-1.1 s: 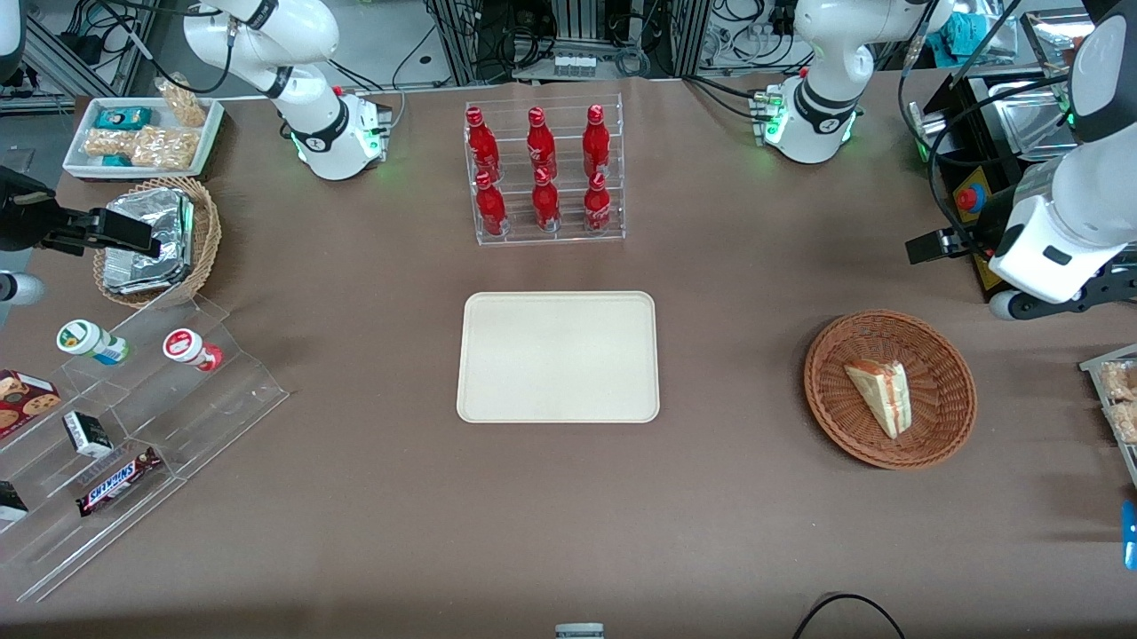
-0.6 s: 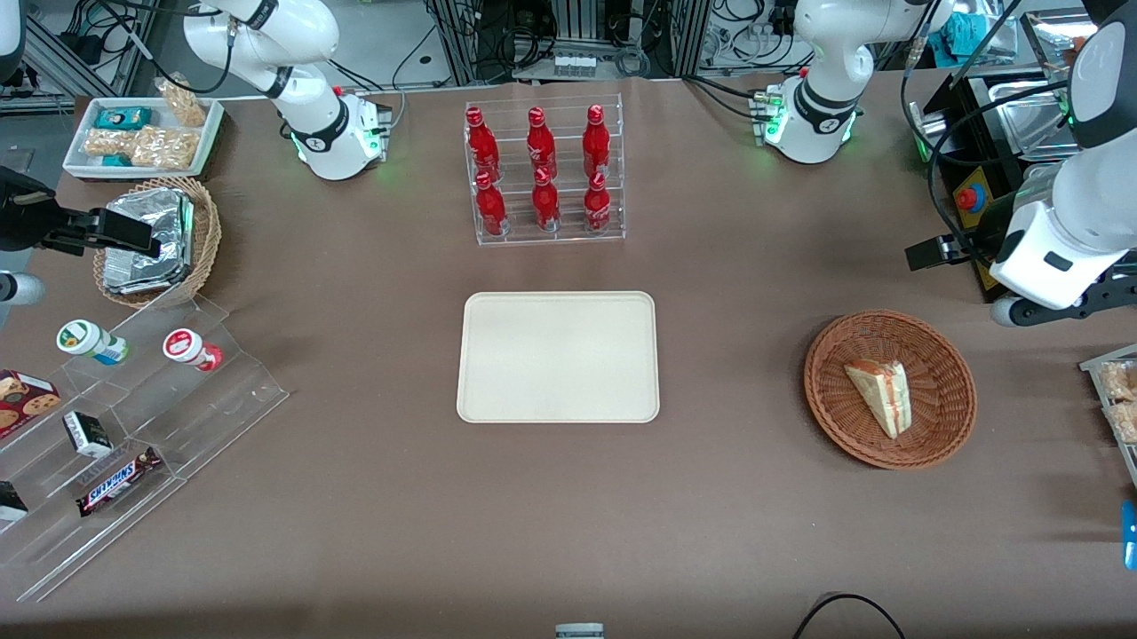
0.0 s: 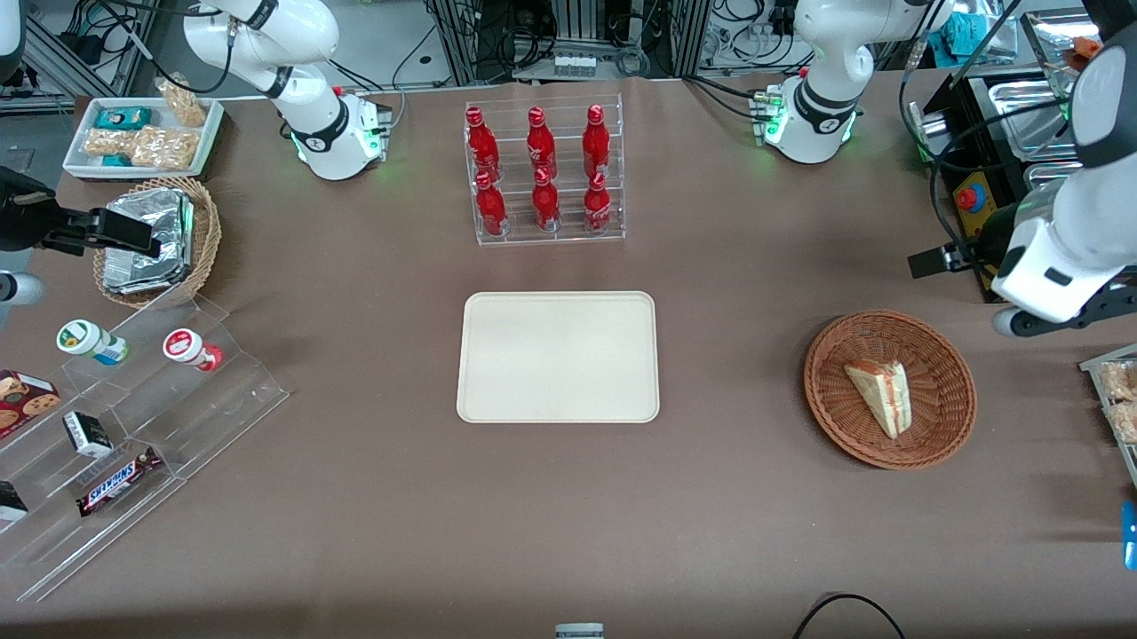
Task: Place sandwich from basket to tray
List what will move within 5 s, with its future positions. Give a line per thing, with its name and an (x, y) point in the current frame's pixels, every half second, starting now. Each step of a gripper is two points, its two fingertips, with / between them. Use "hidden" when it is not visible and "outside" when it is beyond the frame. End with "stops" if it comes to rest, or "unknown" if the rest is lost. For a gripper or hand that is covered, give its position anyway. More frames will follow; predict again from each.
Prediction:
triangular sandwich: (883, 394) (883, 394) (883, 394) (883, 394) (883, 394) (879, 387) (872, 375) (747, 340) (629, 325) (583, 332) (570, 341)
gripper: (916, 267)/(984, 250) (895, 330)/(950, 312) (875, 358)/(922, 340) (872, 377)/(914, 356) (860, 385)/(900, 365) (870, 381)/(886, 373) (874, 362)/(883, 359) (748, 302)/(756, 302) (628, 289)/(637, 289) (576, 303)/(588, 302) (556, 321)/(576, 319)

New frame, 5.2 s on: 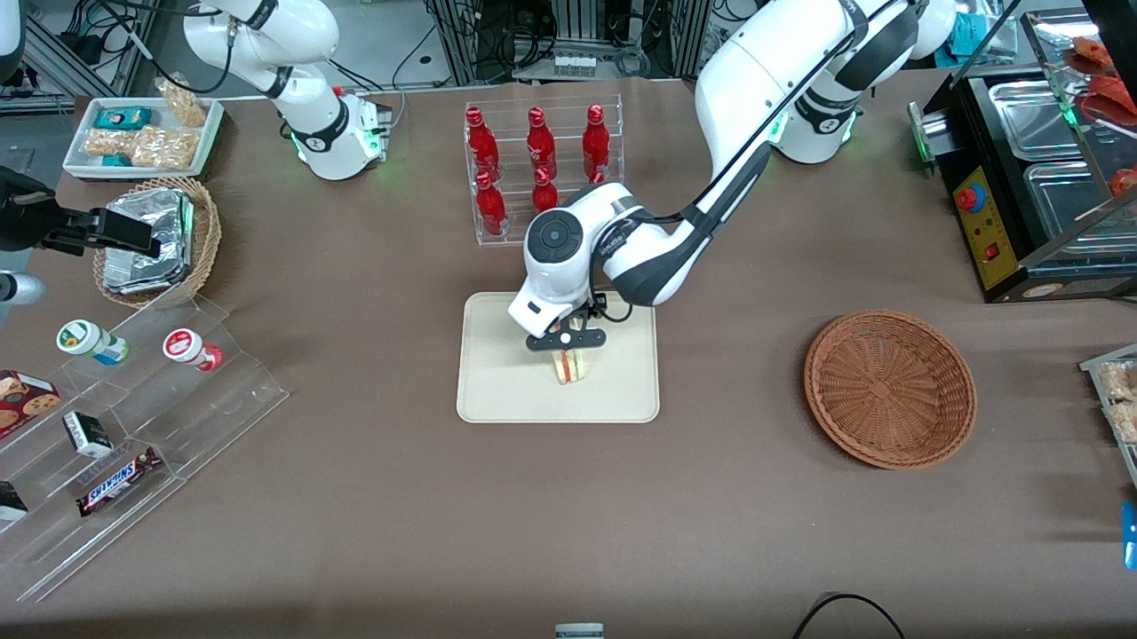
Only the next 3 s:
gripper: (549, 324)/(582, 321) (583, 336)/(635, 327) (746, 291)/(810, 281) (900, 207)/(975, 197) (924, 206)/(1002, 193) (926, 222)/(1000, 208) (930, 230)/(1003, 214)

